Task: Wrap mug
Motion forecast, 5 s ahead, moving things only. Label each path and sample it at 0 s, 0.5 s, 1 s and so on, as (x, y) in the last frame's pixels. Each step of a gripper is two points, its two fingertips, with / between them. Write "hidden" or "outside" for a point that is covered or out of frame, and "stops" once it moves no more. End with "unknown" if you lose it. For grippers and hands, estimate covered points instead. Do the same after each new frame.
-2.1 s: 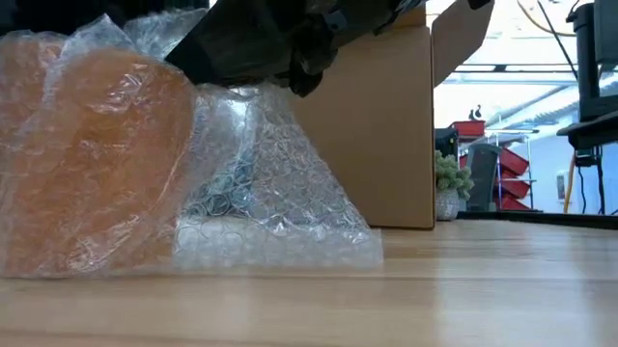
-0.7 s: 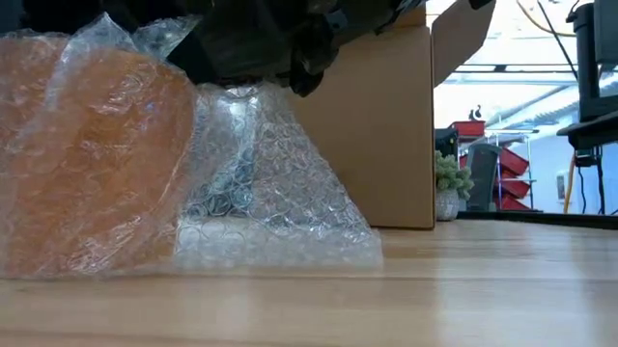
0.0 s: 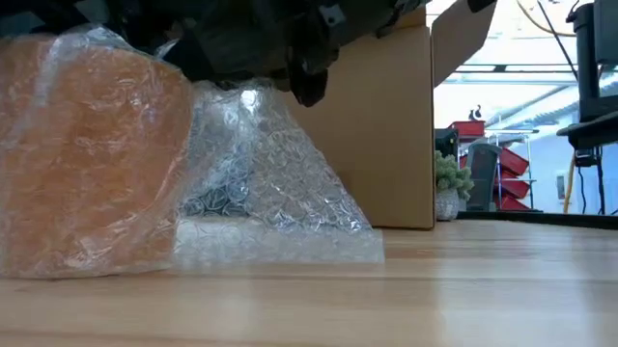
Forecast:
orange mug: (80, 159) (77, 156) (74, 156) (71, 156) stops
clear bubble wrap sheet: (169, 161) (172, 152) (172, 151) (172, 149) (172, 148) (172, 150) (172, 154) stops
left gripper: (126, 87)/(101, 92) (121, 77)/(97, 82) (116, 75)/(92, 80) (111, 72)/(87, 77) (99, 64)/(71, 69) (71, 57)/(44, 62) (40, 50)/(15, 54) (58, 56)/(32, 60) (87, 65)/(60, 70) (112, 73)/(83, 78) (115, 76)/(86, 81)
right gripper: (141, 85)/(154, 101) (133, 63)/(145, 79) (132, 58)/(144, 74) (130, 53)/(143, 69) (114, 53)/(127, 69) (117, 60)/(129, 76) (124, 68)/(136, 83) stops

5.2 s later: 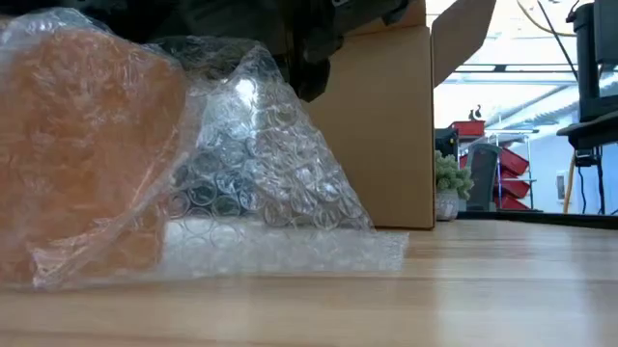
clear bubble wrap sheet: (174, 156) (174, 154) (171, 154) (169, 154) (169, 152) (169, 150) (169, 150) (157, 148) (151, 147) stops
left gripper: (116, 77)/(87, 82) (111, 72)/(82, 77) (103, 61)/(71, 66) (97, 53)/(63, 58) outside outside (101, 34)/(63, 34) (101, 76)/(63, 76) (101, 91)/(67, 91) (109, 92)/(75, 92) (113, 90)/(79, 90)
right gripper: (124, 70)/(135, 86) (122, 67)/(133, 83) (123, 67)/(134, 83) (123, 63)/(138, 78) (121, 39)/(152, 55) (134, 14)/(178, 38) outside (422, 17)/(432, 31) (392, 63)/(402, 108) (383, 72)/(392, 123) (384, 72)/(393, 123)

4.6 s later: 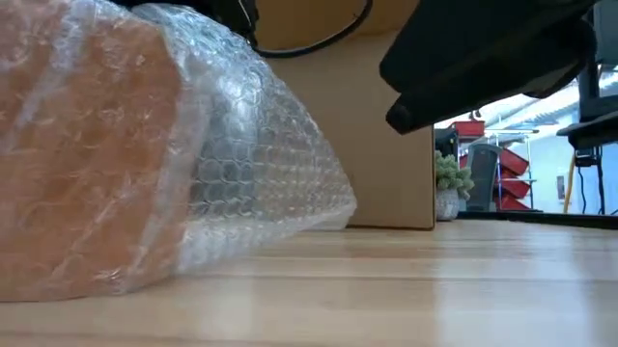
orange mug: (63, 149) (65, 149) (67, 149) (65, 150) (60, 150) (60, 150) (58, 149) (61, 147) (61, 143) (64, 143) (56, 138)
clear bubble wrap sheet: (152, 147) (152, 146) (152, 145) (151, 144) (149, 144) (149, 144) (148, 143) (161, 143) (184, 142) (194, 144) (197, 146)
left gripper: (111, 92)/(77, 92) (113, 90)/(79, 90) (115, 88)/(81, 88) (112, 69)/(75, 69) (106, 39)/(63, 39) (106, 42)/(60, 42) (112, 63)/(63, 63) (128, 75)/(85, 75) (137, 66)/(98, 66) (151, 63)/(112, 63) (143, 63)/(104, 63)
right gripper: (382, 71)/(392, 122) (384, 73)/(393, 123) (386, 74)/(394, 124) (385, 72)/(392, 123) (383, 67)/(389, 121) (377, 68)/(385, 122) (376, 70)/(384, 123) (378, 71)/(385, 123) (382, 81)/(388, 128) (386, 87)/(392, 131) (386, 87)/(392, 131)

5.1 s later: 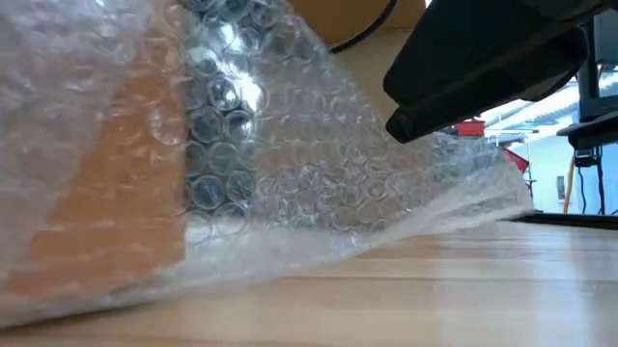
orange mug: (53, 137) (74, 125) (62, 115) (44, 128) (41, 143) (41, 145) (41, 145) (43, 145) (54, 149) (57, 148) (51, 144)
clear bubble wrap sheet: (198, 147) (201, 138) (204, 132) (201, 138) (207, 144) (212, 145) (212, 145) (212, 145) (208, 146) (206, 140) (200, 134)
left gripper: (140, 63)/(101, 63) (161, 63)/(122, 63) (149, 45)/(110, 45) (135, 40)/(97, 40) (132, 29)/(91, 29) outside outside outside outside outside outside
right gripper: (386, 87)/(392, 131) (393, 89)/(396, 134) (377, 60)/(380, 116) (376, 59)/(385, 91) outside (372, 53)/(391, 58) (343, 120)/(372, 135) (311, 200)/(347, 222) (295, 206)/(331, 221) (293, 176)/(322, 167) (285, 141)/(314, 137)

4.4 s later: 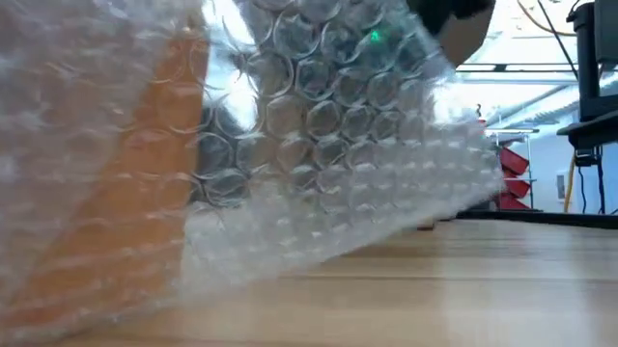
orange mug: (58, 149) (52, 145) (46, 140) (41, 135) (57, 147) (60, 149) (63, 151) (63, 151) (66, 150) (71, 147) (77, 147)
clear bubble wrap sheet: (208, 142) (201, 136) (195, 129) (188, 123) (206, 135) (208, 135) (210, 135) (210, 135) (210, 134) (210, 133) (219, 136)
right gripper: (295, 183)/(323, 173) (286, 148)/(315, 143) (278, 112)/(307, 112) (270, 77)/(299, 82) (271, 60)/(300, 65) (266, 68)/(296, 73) (266, 77)/(299, 82) (266, 77)/(299, 82) (263, 72)/(296, 77) (257, 64)/(287, 69) (266, 66)/(291, 71)

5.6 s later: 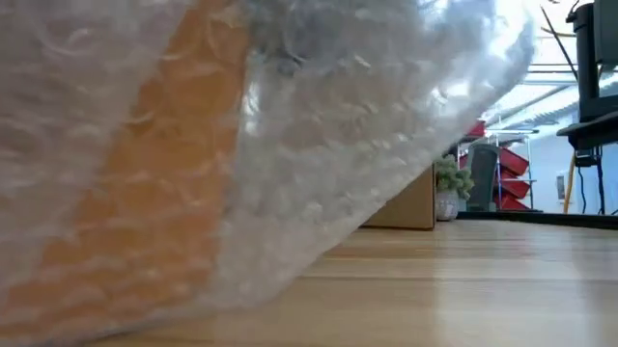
orange mug: (87, 145) (87, 145) (87, 147) (73, 149) (66, 149) (66, 145) (75, 145) (73, 141) (92, 140) (97, 140) (104, 140)
clear bubble wrap sheet: (214, 133) (216, 133) (237, 137) (243, 139) (241, 137) (222, 127) (238, 135) (226, 131) (257, 143) (277, 153) (292, 163)
right gripper: (266, 58)/(290, 63) (261, 48)/(290, 53) (261, 39)/(295, 43) (288, 39)/(322, 40) (280, 39)/(319, 39) (275, 24)/(323, 24) (303, 32)/(368, 36) (336, 41)/(404, 62) (343, 109)/(387, 137) (343, 129)/(378, 170) (335, 149)/(373, 181)

